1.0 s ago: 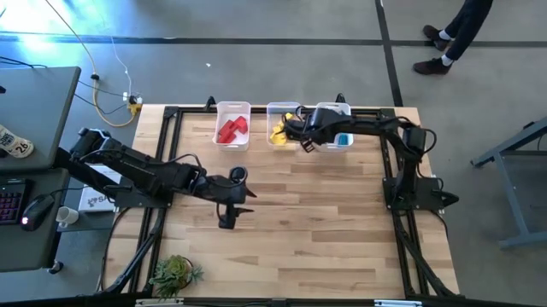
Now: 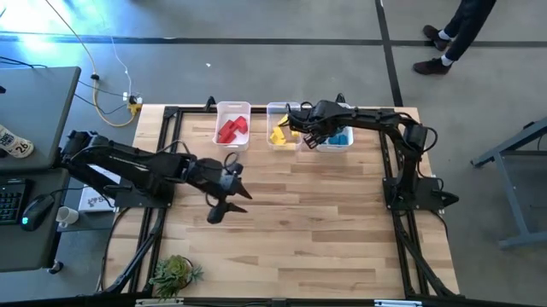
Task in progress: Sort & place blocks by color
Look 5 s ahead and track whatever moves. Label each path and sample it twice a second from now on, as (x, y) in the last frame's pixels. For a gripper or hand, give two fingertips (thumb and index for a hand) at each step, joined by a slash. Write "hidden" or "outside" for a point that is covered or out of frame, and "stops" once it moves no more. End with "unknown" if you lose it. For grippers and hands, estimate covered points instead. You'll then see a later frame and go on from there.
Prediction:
robot's left gripper: (252, 199)/(248, 211) (236, 192)/(231, 204) (222, 191)/(217, 202) (218, 191)/(213, 202) (218, 190)/(213, 202) (219, 191)/(214, 202) (219, 192)/(215, 203) (220, 191)/(216, 203) (221, 180)/(219, 192) stops
robot's right gripper: (326, 133)/(336, 126) (319, 145)/(328, 136) (308, 158)/(316, 148) (303, 163)/(309, 153) (309, 169)/(315, 159) (317, 177)/(319, 167) (323, 181)/(324, 171) (328, 178)/(329, 167) (334, 171)/(336, 161) stops

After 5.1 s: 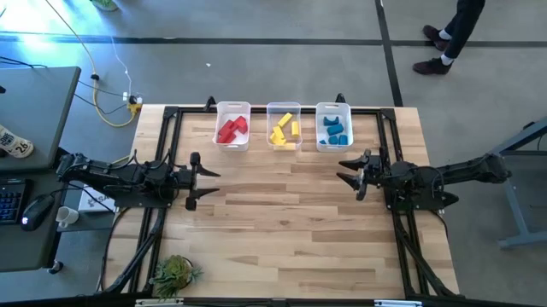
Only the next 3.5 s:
human hand: outside outside outside outside outside (4, 236)/(15, 227) (19, 214)/(35, 199) (20, 216)/(37, 200)

